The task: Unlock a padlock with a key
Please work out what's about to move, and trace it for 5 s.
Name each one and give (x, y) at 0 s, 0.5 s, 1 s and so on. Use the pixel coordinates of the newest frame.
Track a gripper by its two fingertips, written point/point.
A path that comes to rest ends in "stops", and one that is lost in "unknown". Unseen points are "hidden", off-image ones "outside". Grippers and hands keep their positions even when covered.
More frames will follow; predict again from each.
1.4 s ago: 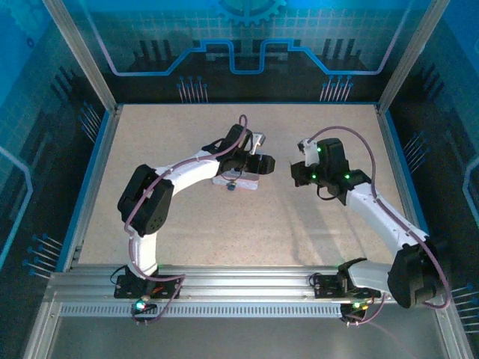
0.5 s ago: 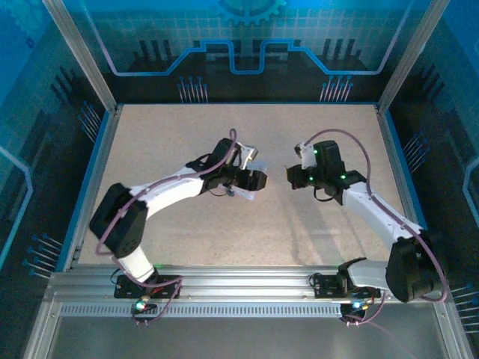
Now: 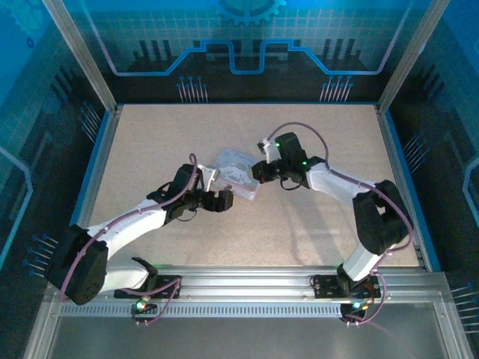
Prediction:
robot's left gripper: (212, 192)/(231, 196) (219, 195)/(234, 199) (223, 191)/(235, 195) (228, 190)/(237, 192) (231, 192)/(239, 193) (232, 191)/(238, 191) (233, 191)/(238, 191) (236, 191)/(240, 190) stops
robot's right gripper: (253, 172)/(253, 172) (246, 173)/(246, 173) (246, 173)/(246, 173) (246, 173)/(246, 173) (246, 173)/(246, 173) (245, 174)/(245, 174) (249, 177)/(249, 177) (253, 202)/(253, 202) (252, 208)/(252, 208) (251, 207)/(251, 207) (249, 204)/(249, 204)

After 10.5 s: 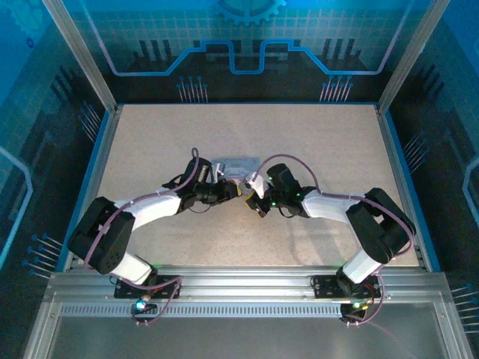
robot's left gripper: (235, 192)/(239, 191) (235, 190)/(238, 189) (235, 190)/(239, 189) (236, 190)/(239, 189) (236, 191)/(239, 189) (236, 189)/(240, 188) (239, 192)/(247, 189) (223, 191)/(237, 183) (227, 197)/(235, 188) (234, 195)/(239, 188) (234, 194)/(237, 188)

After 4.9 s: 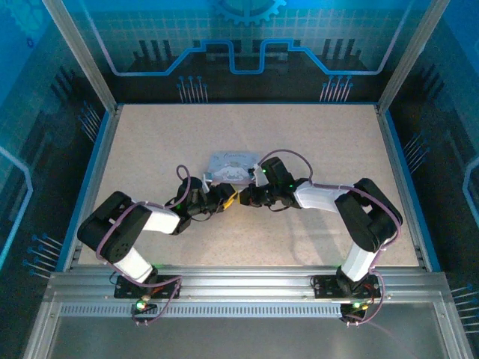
robot's left gripper: (233, 194)/(237, 188) (234, 192)/(236, 188) (234, 192)/(235, 191) (234, 193)/(234, 192) (234, 193)/(234, 192) (234, 192)/(235, 191) (234, 192)/(235, 191) (233, 191)/(233, 190) (233, 190)/(234, 189) (232, 195)/(236, 187) (203, 175)/(215, 163)
robot's right gripper: (239, 200)/(239, 200) (238, 198)/(238, 198) (237, 199)/(239, 200) (244, 195)/(251, 192) (244, 208)/(250, 190) (242, 205)/(246, 192) (240, 201)/(242, 193) (239, 195)/(239, 195) (239, 194)/(239, 194) (240, 195)/(240, 195) (247, 194)/(247, 194)

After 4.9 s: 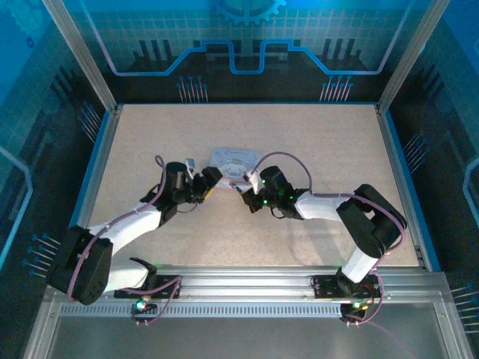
blue and pink tin box: (235, 168) (238, 170) (242, 172) (244, 177) (244, 182) stops
small blue padlock: (238, 189) (243, 191) (249, 194) (253, 200) (255, 205) (256, 206) (256, 206) (256, 206) (258, 207) (265, 209) (273, 212)
small silver key: (242, 194) (247, 197) (253, 200) (257, 206) (257, 212) (254, 213) (253, 213) (252, 213) (254, 214) (262, 217) (269, 220)
robot's left gripper: (211, 184)/(221, 172) (204, 152)/(221, 145) (215, 158)/(227, 156) (214, 169)/(224, 167) (213, 183)/(223, 180) (213, 185)/(223, 182) (215, 186)/(225, 182) (215, 186)/(225, 183) (215, 186)/(225, 183) (214, 187)/(225, 183) (207, 189)/(225, 183)
robot's right gripper: (245, 195)/(245, 195) (251, 199)/(251, 199) (254, 201)/(254, 201) (259, 206)/(260, 206) (262, 203)/(269, 203) (257, 190)/(264, 189) (257, 200)/(262, 200) (255, 200)/(259, 201) (257, 201)/(257, 201) (262, 194)/(262, 194) (274, 193)/(274, 193)

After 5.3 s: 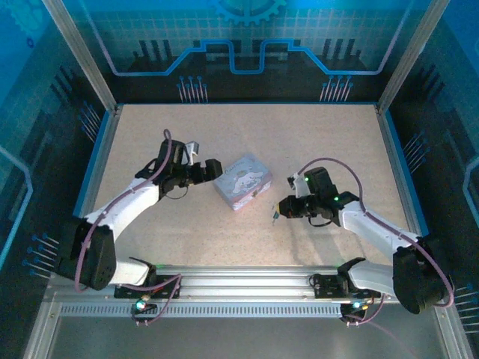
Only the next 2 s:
small blue padlock: (277, 213) (280, 227) stops
small silver key: (273, 222) (283, 235) stops
robot's left gripper: (198, 173)/(219, 168) (182, 166)/(204, 159) (153, 173)/(180, 168) (143, 177)/(169, 173) (152, 173)/(177, 170)
robot's right gripper: (280, 209)/(280, 209) (277, 222)/(283, 223) (297, 184)/(322, 186) (312, 180)/(337, 180) (308, 171)/(333, 169)

